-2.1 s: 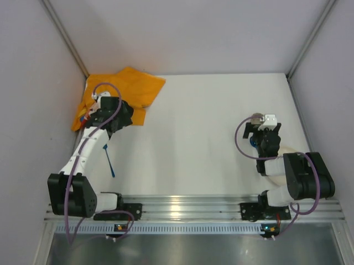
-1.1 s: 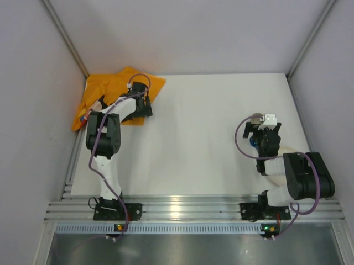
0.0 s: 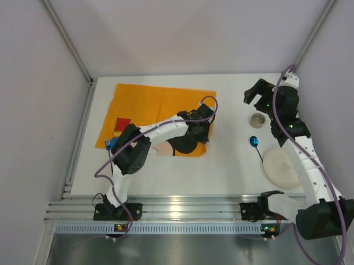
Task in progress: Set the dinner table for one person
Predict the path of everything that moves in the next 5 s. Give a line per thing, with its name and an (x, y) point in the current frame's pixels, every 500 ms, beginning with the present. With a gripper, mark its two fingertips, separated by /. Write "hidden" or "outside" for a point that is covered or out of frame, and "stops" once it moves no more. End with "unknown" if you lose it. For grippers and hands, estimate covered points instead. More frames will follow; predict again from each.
orange Mickey Mouse placemat: (158, 120) (167, 124) (167, 124) (170, 124) (182, 125) (186, 127) stops
blue fork: (110, 158) (113, 163) (113, 163) (115, 164) (123, 166) (128, 166) (127, 166) (127, 167) (131, 171) (138, 166) (143, 150)
robot's left gripper: (204, 141)/(207, 142) (173, 101)/(193, 97) (114, 154)/(133, 146) (106, 160)/(124, 151) (110, 162)/(126, 154) (129, 162)/(141, 159) (130, 162)/(143, 158) (127, 159)/(140, 158) (137, 160)/(139, 160) (139, 161)/(139, 161) (143, 135)/(143, 135)
robot's right gripper: (246, 92)/(265, 99) (229, 116)/(246, 124) (212, 137)/(224, 143) (208, 137)/(209, 137) (236, 136)/(237, 136) (229, 135)/(239, 139) (238, 132)/(248, 137) (244, 135)/(253, 140) (248, 135)/(258, 139) (251, 136)/(261, 141) (249, 132)/(267, 141)

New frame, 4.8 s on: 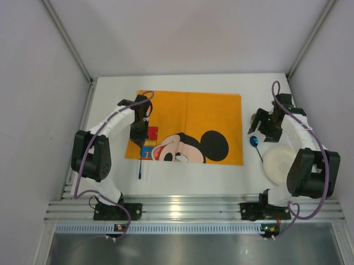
blue fork: (141, 158) (146, 138) (145, 130) stops
blue spoon: (259, 152) (259, 152) (259, 152) (259, 152) (257, 156) (242, 145) (230, 135) (225, 131) stops
small beige cup: (257, 120) (257, 120) (257, 120) (257, 120) (257, 120) (257, 120) (257, 120) (257, 120) (257, 120) (257, 119) (248, 116)
robot's left gripper: (142, 147)/(142, 147) (147, 124)/(147, 124) (137, 120)/(152, 120) (130, 129)/(147, 127) (125, 135)/(142, 132) (123, 135)/(141, 132) (121, 134)/(140, 131) (119, 135)/(138, 132) (123, 136)/(141, 133) (123, 134)/(142, 131) (123, 133)/(142, 131)
robot's right gripper: (250, 133)/(265, 140) (250, 137)/(268, 146) (250, 144)/(266, 151) (253, 148)/(262, 151) (259, 149)/(259, 149) (244, 138)/(244, 138) (225, 124)/(226, 124) (230, 115)/(242, 117) (265, 115)/(277, 120) (262, 124)/(265, 125) (243, 107)/(243, 107)

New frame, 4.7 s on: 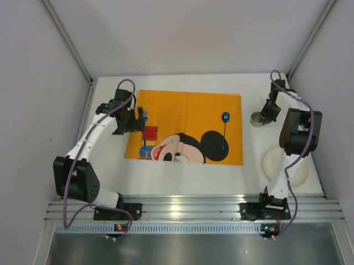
small beige cup: (257, 119) (242, 113) (226, 107) (217, 104) (217, 104) (217, 104) (217, 104) hidden (217, 104) stops
cream plate: (285, 167) (285, 167) (285, 167) (285, 167) (285, 167) (286, 166) (279, 154) (215, 109) (191, 124) (186, 125) (186, 125)
robot's left gripper: (123, 133)/(142, 131) (123, 133)/(141, 131) (118, 135)/(137, 131) (118, 140)/(137, 136) (129, 144)/(148, 141) (128, 148)/(146, 145) (127, 150)/(146, 147) (121, 143)/(141, 139) (114, 145)/(135, 140) (115, 143)/(136, 139) (109, 143)/(130, 140)
robot's right gripper: (262, 124)/(262, 124) (223, 92)/(223, 92) (218, 106)/(225, 108) (236, 90)/(254, 96) (270, 149)/(285, 161) (268, 146)/(282, 157) (271, 147)/(272, 147) (196, 99)/(196, 99) (173, 125)/(174, 125) (164, 132)/(181, 128) (207, 120)/(228, 116)

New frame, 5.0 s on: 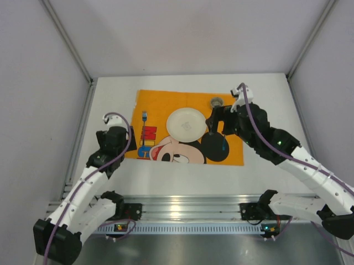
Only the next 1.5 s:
robot's left gripper: (109, 143)/(130, 140) (103, 148)/(122, 144) (106, 139)/(123, 135) (104, 137)/(121, 132)
robot's right gripper: (207, 120)/(228, 117) (225, 145)/(244, 143) (218, 145)/(238, 142) (219, 144)/(238, 140)

